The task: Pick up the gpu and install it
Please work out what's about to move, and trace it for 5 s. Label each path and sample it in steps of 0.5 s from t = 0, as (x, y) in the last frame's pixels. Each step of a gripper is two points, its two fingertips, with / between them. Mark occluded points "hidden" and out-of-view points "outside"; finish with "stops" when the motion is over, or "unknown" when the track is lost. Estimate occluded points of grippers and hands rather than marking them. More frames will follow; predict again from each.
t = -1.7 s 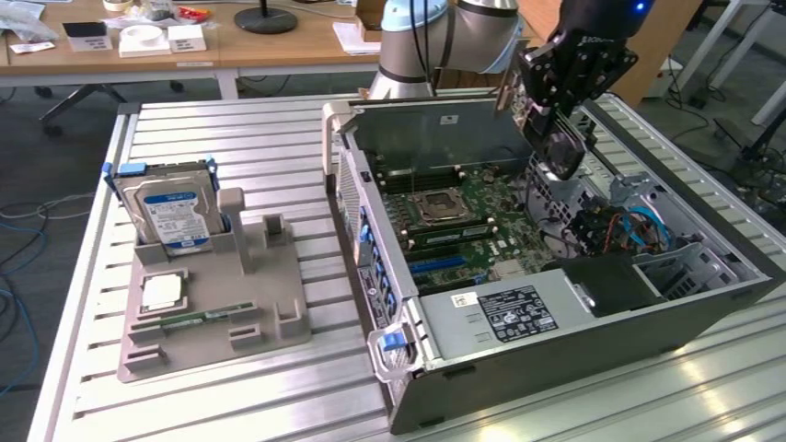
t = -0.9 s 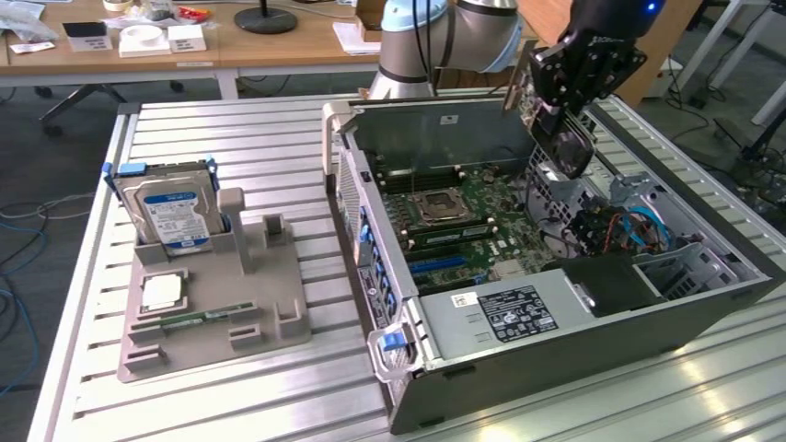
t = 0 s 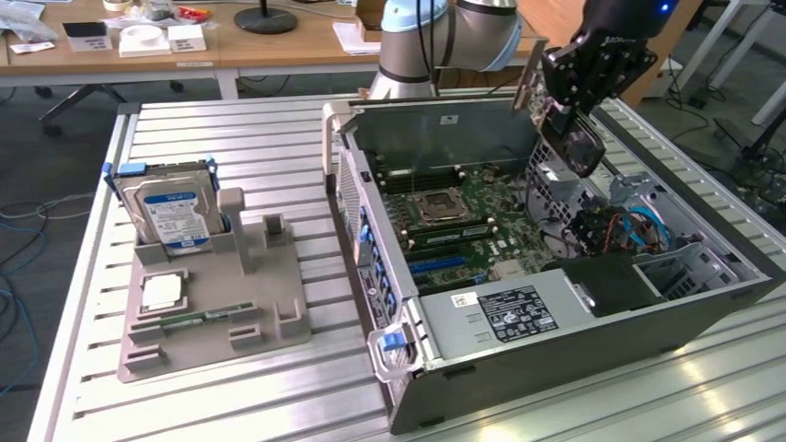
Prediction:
graphics card: (561, 123) (566, 122) (571, 122) (575, 122) (575, 122) (576, 123) stops
gripper: (573, 124)/(561, 125) (582, 123)/(570, 124) (585, 123)/(574, 124) (585, 123)/(574, 124) (586, 123)/(574, 124) (586, 123)/(574, 124) stops

